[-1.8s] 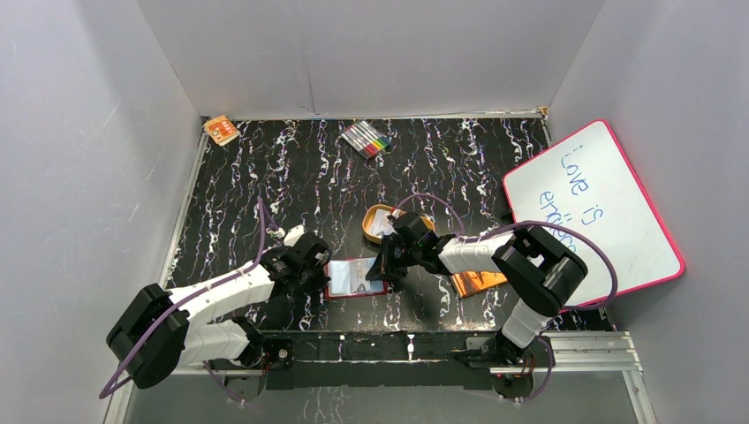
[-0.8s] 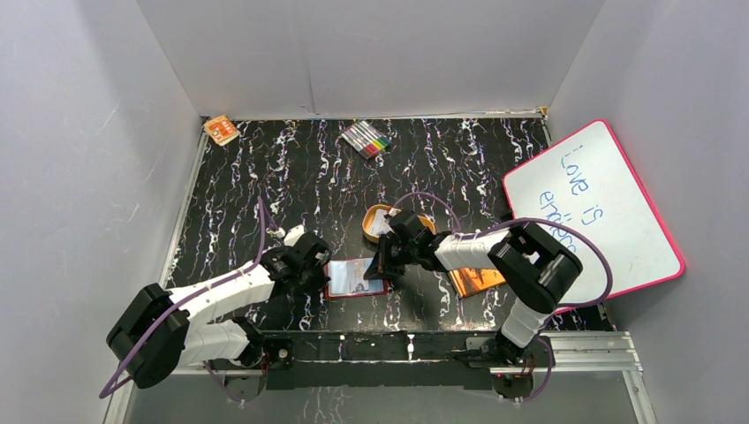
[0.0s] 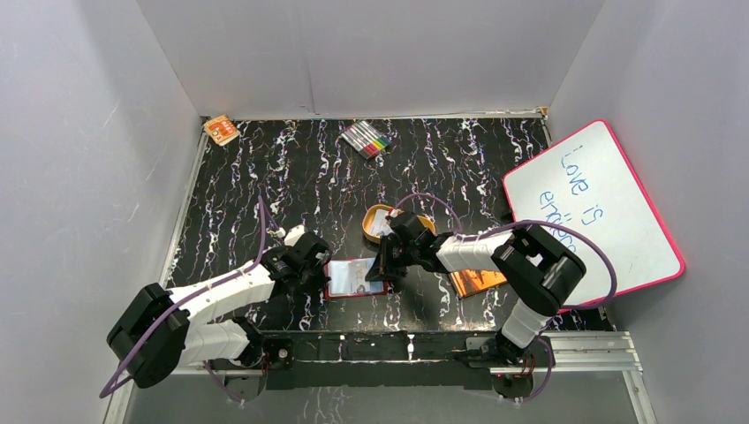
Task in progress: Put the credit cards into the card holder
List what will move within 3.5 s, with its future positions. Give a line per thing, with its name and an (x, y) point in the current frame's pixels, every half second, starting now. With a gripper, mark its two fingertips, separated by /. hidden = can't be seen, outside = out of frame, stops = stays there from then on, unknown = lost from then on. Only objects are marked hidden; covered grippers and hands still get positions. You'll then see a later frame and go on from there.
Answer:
silver credit card: (363, 275) (361, 275) (357, 276) (355, 276) (352, 276) (347, 276) stops
robot's right gripper: (369, 278)/(369, 278) (367, 279)/(367, 279) (365, 278)/(365, 278) (361, 278)/(361, 278) (359, 278)/(359, 278) (354, 277)/(354, 277) stops

